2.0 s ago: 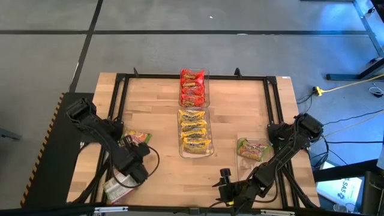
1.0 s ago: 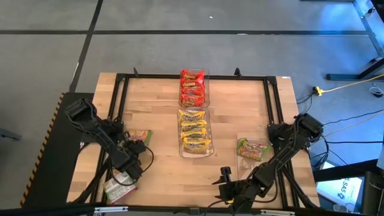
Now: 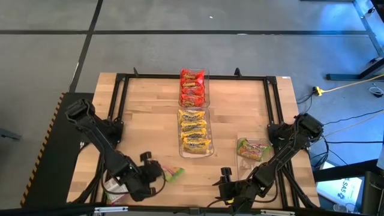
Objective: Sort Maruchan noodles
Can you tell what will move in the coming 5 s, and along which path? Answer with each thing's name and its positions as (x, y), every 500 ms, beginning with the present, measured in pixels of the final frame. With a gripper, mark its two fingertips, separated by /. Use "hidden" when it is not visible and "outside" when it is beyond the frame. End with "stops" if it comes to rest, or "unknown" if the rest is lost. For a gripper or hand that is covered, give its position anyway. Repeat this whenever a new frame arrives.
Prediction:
green noodle packet: (168, 173) (182, 187) (191, 190) (190, 191) (194, 192) (199, 190) (202, 189) (204, 205) hidden (202, 214) (203, 213)
robot's left gripper: (161, 174)/(161, 174) (175, 190)/(175, 190) (183, 191)/(183, 191) (185, 192)/(185, 192) (176, 189)/(176, 194) (175, 193)/(175, 198) (179, 187)/(180, 196) (181, 193)/(182, 201) (191, 214)/outside outside (193, 214)/outside
robot's right gripper: (215, 197)/(213, 187) (213, 201)/(212, 190) (195, 198)/(194, 183) (194, 193)/(193, 187) (199, 191)/(198, 186) (207, 192)/(206, 187) (214, 184)/(213, 179) (211, 204)/(209, 199) outside outside outside/(201, 213)

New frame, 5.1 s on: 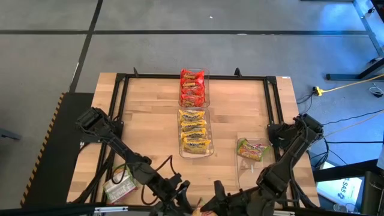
green noodle packet: (203, 213) (207, 205) (202, 201) (198, 198) (197, 198) (199, 195) (202, 188) (202, 188) (201, 186) (200, 182) (199, 182)
robot's left gripper: (193, 213)/outside (195, 208)/(195, 208) (207, 185)/(207, 185) (190, 194)/(190, 194) (189, 184)/(189, 185) (194, 176)/(194, 176) (194, 178)/(194, 178) (194, 184)/(194, 184) (193, 181)/(193, 181) stops
robot's right gripper: (204, 215)/(202, 211) (206, 201)/(203, 193) (216, 171)/(215, 161) (220, 206)/(218, 195) (212, 213)/(209, 200) (208, 212)/(206, 202) (214, 192)/(212, 183) (210, 210)/(207, 199) (208, 201)/(205, 191) (204, 189)/(203, 182) (202, 185)/(202, 183)

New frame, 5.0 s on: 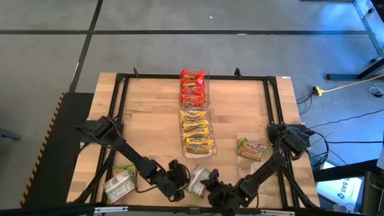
green noodle packet: (199, 182) (202, 187) (228, 168) (251, 154) (253, 157) stops
robot's left gripper: (190, 181)/(190, 182) (177, 187)/(177, 187) (177, 187)/(177, 187) (177, 187)/(177, 187) (177, 186)/(177, 186) (177, 186)/(177, 186) (178, 185)/(178, 185) (179, 183)/(179, 183) (180, 183)/(180, 183) (162, 202)/(162, 202) (163, 180)/(165, 186)
robot's right gripper: (202, 185)/(202, 183) (204, 187)/(204, 187) (232, 167)/(232, 167) (257, 158)/(257, 158) (256, 163)/(256, 162) (253, 160)/(253, 159) (253, 159)/(256, 152) (250, 154)/(252, 148) (252, 155)/(254, 149) (231, 193)/(230, 185) (217, 192)/(215, 185)

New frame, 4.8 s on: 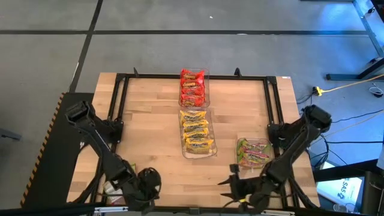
green noodle packet: (119, 187) (119, 187) (119, 187) (119, 187) (123, 182) (126, 180) (128, 179) (131, 179) (150, 181) (157, 190) (173, 186)
robot's left gripper: (159, 195)/(159, 198) (156, 173)/(158, 179) (127, 187)/(131, 192) (107, 197)/(112, 203) (119, 193)/(122, 199) (150, 177)/(152, 184) (110, 180)/(113, 186) (117, 178)/(119, 185) (152, 176)/(153, 183) (154, 186)/(155, 192) (178, 184)/(178, 191)
robot's right gripper: (221, 194)/(220, 186) (215, 189)/(213, 182) (216, 187)/(214, 180) (216, 186)/(214, 179) (216, 186)/(214, 179) (215, 186)/(213, 179) (215, 186)/(213, 179) (215, 186)/(213, 179) (215, 187)/(214, 180) (214, 197)/(212, 190) (208, 201)/(206, 193)

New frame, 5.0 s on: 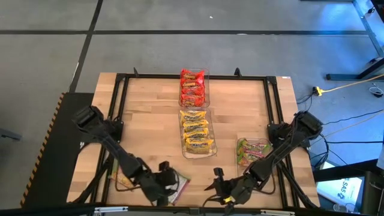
green noodle packet: (173, 186) (174, 185) (177, 183) (179, 180) (181, 179) (180, 179) (182, 181) (192, 182) hidden (196, 179) (196, 180)
robot's left gripper: (178, 184)/(178, 191) (161, 187)/(161, 195) (166, 181)/(167, 188) (170, 180)/(171, 187) (173, 181)/(174, 188) (171, 185)/(171, 192) (164, 190)/(165, 197) (168, 188)/(168, 196) (172, 182)/(174, 189) (184, 177)/(187, 188) (192, 174)/(194, 184)
robot's right gripper: (208, 201)/(206, 193) (198, 201)/(195, 189) (188, 194)/(185, 186) (190, 188)/(186, 184) (188, 182)/(184, 179) (183, 179)/(183, 178) (187, 180)/(187, 180) (192, 181)/(192, 181) (197, 175)/(197, 175) (196, 175)/(196, 175) (196, 177)/(196, 177)

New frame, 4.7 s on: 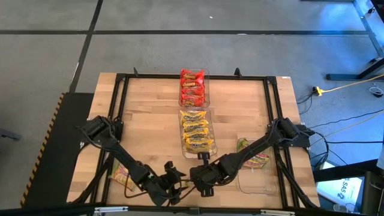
green noodle packet: (196, 179) (196, 180) (195, 181) (194, 182) hidden hidden hidden (253, 163) stops
robot's left gripper: (187, 176)/(189, 187) (192, 175)/(194, 182) (193, 177)/(193, 181) (192, 178)/(193, 182) (190, 181)/(190, 188) (182, 187)/(182, 194) (182, 187)/(182, 194) (182, 187)/(182, 194) (183, 187)/(183, 194) (183, 187)/(183, 194) (178, 183)/(178, 190)
robot's right gripper: (196, 175)/(196, 175) (198, 181)/(198, 179) (198, 186)/(197, 173) (198, 182)/(197, 176) (197, 181)/(197, 177) (211, 187)/(210, 183) (241, 184)/(241, 179) (255, 176)/(255, 172) (254, 171)/(254, 167) (254, 170)/(255, 163) (255, 164)/(257, 155)

